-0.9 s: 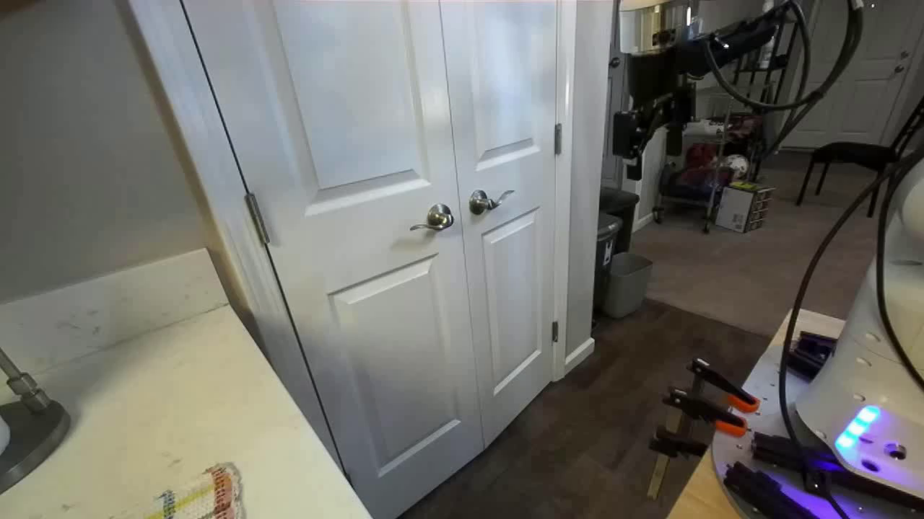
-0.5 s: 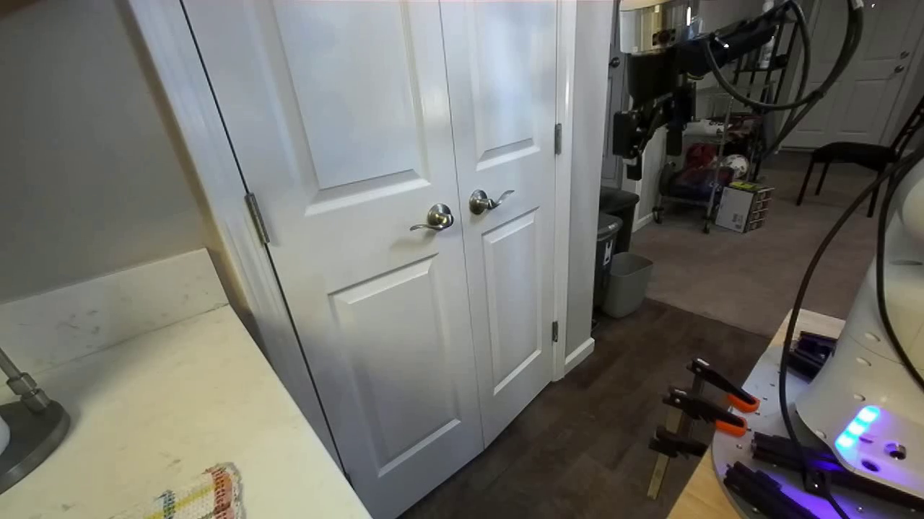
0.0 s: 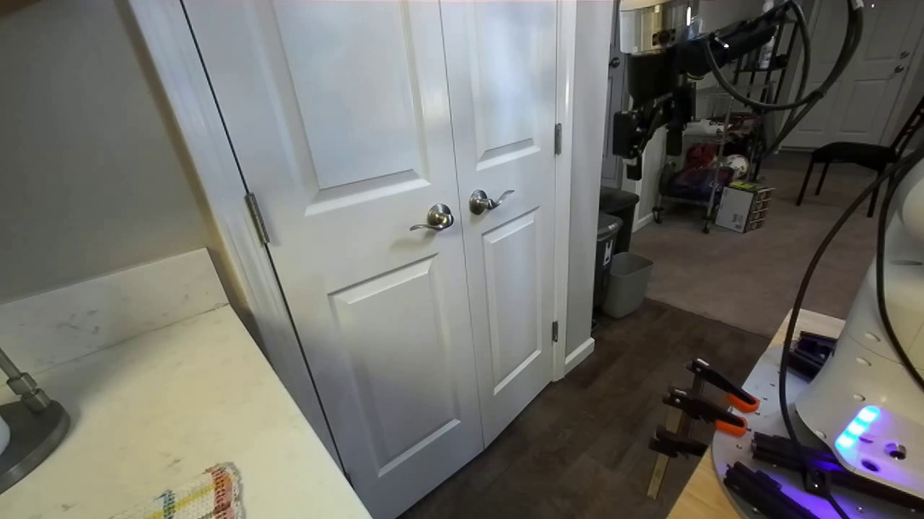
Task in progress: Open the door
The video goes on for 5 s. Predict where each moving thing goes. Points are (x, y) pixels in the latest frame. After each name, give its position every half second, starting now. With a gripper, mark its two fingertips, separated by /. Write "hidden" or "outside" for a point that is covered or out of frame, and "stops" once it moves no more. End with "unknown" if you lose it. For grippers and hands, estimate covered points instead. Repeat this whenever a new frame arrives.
gripper: (673, 155)/(636, 177) (673, 155)/(636, 177) (673, 155)/(636, 177) (625, 143)/(590, 163) (578, 127)/(540, 143) (560, 127)/(523, 139) (555, 128)/(518, 139) (554, 128)/(517, 140) (543, 138)/(507, 148) (535, 156)/(499, 162) (533, 170)/(497, 173)

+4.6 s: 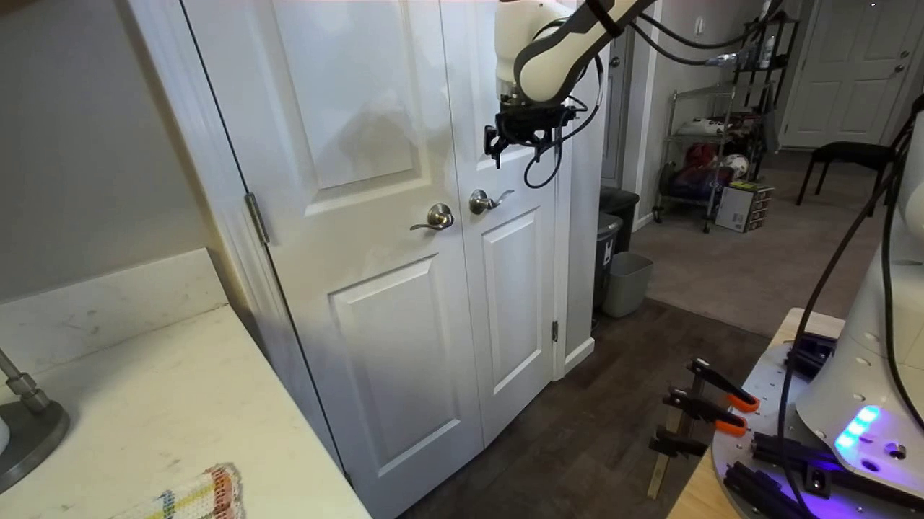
gripper: (536, 160)/(500, 166) (531, 169)/(497, 172) (533, 173)/(499, 176) (541, 186)/(509, 190) (544, 187)/(512, 190) (542, 176)/(510, 178) (535, 179)/(505, 182) (536, 180)/(505, 182) (538, 190)/(507, 192) (541, 190)/(510, 192) (551, 192)/(519, 193)

